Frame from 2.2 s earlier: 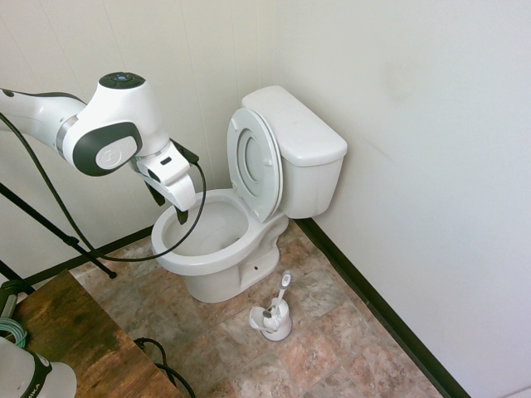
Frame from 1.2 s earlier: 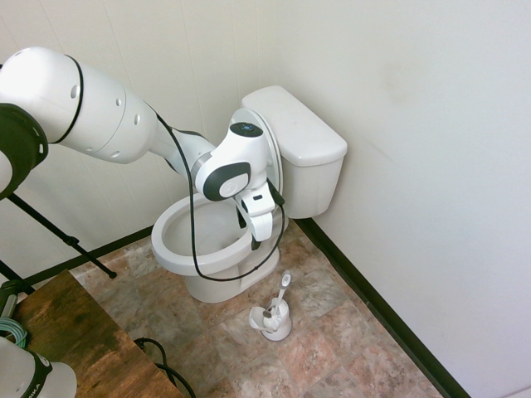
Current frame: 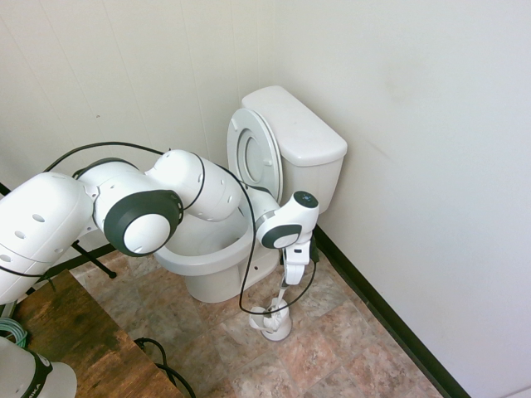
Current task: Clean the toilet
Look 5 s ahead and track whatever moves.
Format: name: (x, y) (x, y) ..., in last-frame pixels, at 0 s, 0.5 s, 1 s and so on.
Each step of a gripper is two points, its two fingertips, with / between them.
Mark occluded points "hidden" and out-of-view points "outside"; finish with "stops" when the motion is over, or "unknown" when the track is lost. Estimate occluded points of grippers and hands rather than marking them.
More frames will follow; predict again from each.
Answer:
white toilet brush: (276, 303) (276, 303) (276, 303) (276, 303) (276, 304) (274, 305) (271, 307) (266, 303) (259, 289) (243, 267) (209, 226)
robot gripper: (285, 284)/(281, 264) (285, 287)/(282, 268) (286, 287)/(284, 272) (287, 285)/(285, 277) (287, 286)/(286, 281) (282, 291)/(282, 286) (272, 297)/(271, 292) (262, 293)/(261, 288) (253, 275)/(252, 270) (233, 249)/(233, 244) (192, 206)/(194, 202)

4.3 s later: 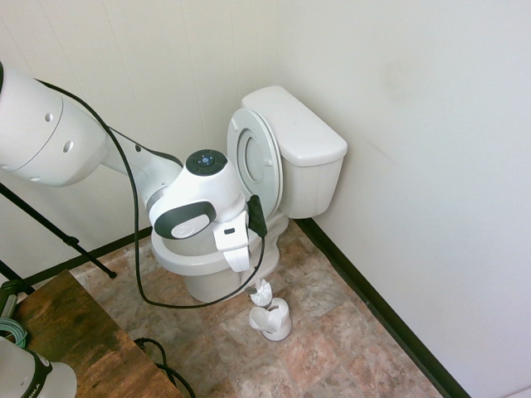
white toilet brush: (255, 280) (220, 239) (185, 199) (191, 191) (201, 197) (214, 203) (215, 199) (215, 204) (209, 212) (191, 218) (190, 233)
robot gripper: (246, 263)/(246, 258) (206, 220)/(207, 216) (166, 178)/(169, 175) (171, 171)/(175, 168) (183, 177)/(188, 174) (196, 181)/(200, 178) (199, 177)/(202, 174) (199, 181)/(202, 177) (190, 189)/(193, 186) (172, 196)/(175, 193) (170, 210)/(174, 206)

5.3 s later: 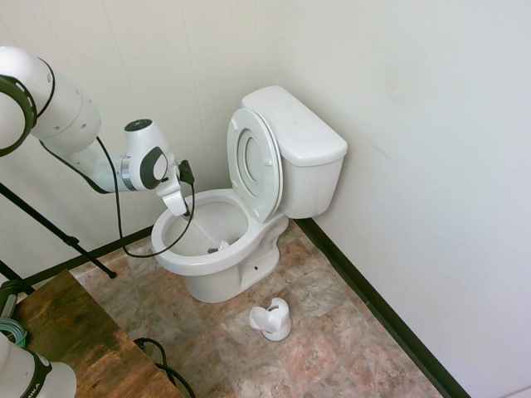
white toilet brush: (208, 238) (218, 229) (203, 225) (187, 223) (195, 212) (206, 203) (238, 242) (245, 264) (251, 286) (257, 291) (261, 297)
robot gripper: (187, 220)/(191, 216) (200, 206)/(203, 202) (185, 202)/(188, 198) (168, 199)/(171, 195) (174, 188)/(177, 184) (185, 180)/(188, 176) (223, 218)/(226, 214) (233, 239)/(235, 235) (242, 261)/(245, 257) (250, 269)/(253, 265) (256, 277)/(259, 273)

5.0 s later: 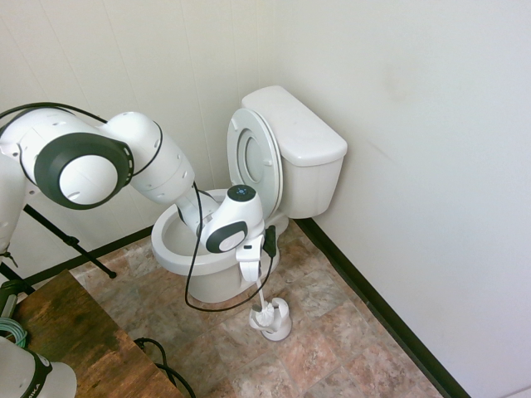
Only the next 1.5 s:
white toilet brush: (261, 297) (269, 298) (274, 301) (275, 304)
robot gripper: (256, 277)/(259, 273) (267, 280)/(268, 276) (275, 283)/(276, 279) (279, 286)/(280, 282)

